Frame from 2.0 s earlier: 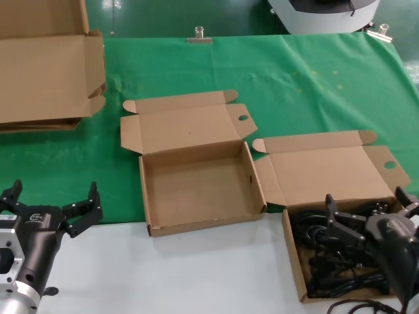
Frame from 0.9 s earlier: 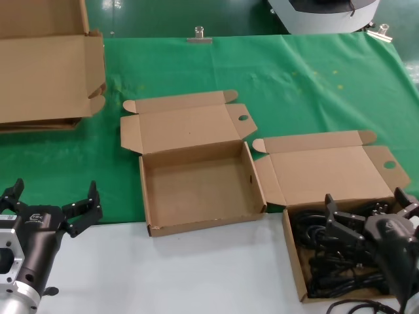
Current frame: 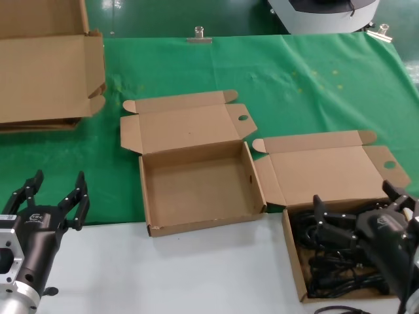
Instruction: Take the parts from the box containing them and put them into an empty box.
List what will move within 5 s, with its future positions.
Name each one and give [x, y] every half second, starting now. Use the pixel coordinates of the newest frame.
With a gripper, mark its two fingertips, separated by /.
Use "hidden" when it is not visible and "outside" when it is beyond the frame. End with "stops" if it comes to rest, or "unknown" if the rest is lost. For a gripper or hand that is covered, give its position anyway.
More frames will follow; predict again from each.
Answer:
bundled black power cord: [352, 241] [352, 241] [352, 241] [352, 241] [352, 241] [352, 241] [351, 239] [348, 226] [329, 201] [289, 162] [231, 150]
robot's left gripper: [48, 187]/[88, 189] [60, 185]/[79, 186] [66, 184]/[74, 185] stops
robot's right gripper: [320, 197]/[387, 182] [315, 203]/[371, 162] [338, 244]/[369, 180] [362, 260]/[369, 192] [361, 259]/[363, 195] [358, 262]/[359, 204] [358, 256]/[359, 214] [355, 240]/[356, 218] [340, 196]/[340, 184] [292, 163]/[293, 151] [230, 151]/[231, 140]

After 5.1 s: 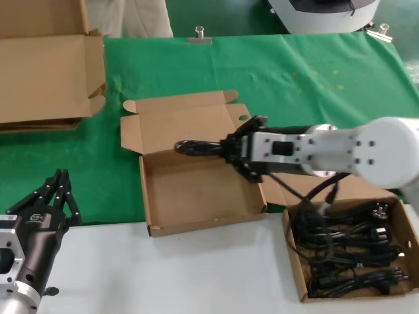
bundled black power cord: [223, 149] [205, 157] [199, 166] stops
robot's left gripper: [66, 184]/[73, 185] [66, 184]/[73, 185] [66, 184]/[73, 185] [66, 184]/[73, 185] [66, 184]/[73, 185] [66, 184]/[73, 185] [66, 184]/[73, 185] [66, 184]/[74, 185] [60, 185]/[79, 186] [45, 188]/[91, 190] [36, 191]/[97, 193]
robot's right gripper: [223, 151]/[224, 140] [203, 159]/[203, 149] [199, 170]/[199, 160] [202, 176]/[202, 156] [218, 166]/[227, 129] [269, 158]/[302, 107] [309, 166]/[360, 119] [316, 167]/[371, 125] [304, 168]/[361, 128] [300, 169]/[361, 134] [304, 171]/[369, 145]

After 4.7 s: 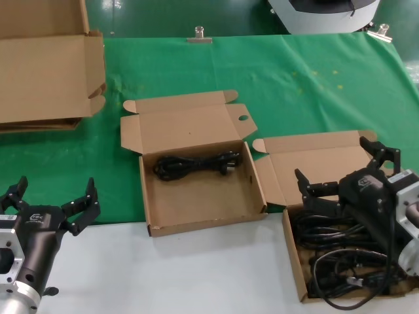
robot's left gripper: [42, 189]/[93, 191] [32, 192]/[100, 195] stops
robot's right gripper: [301, 169]/[363, 138] [309, 175]/[375, 152] [324, 187]/[391, 175] [329, 193]/[397, 185] stops

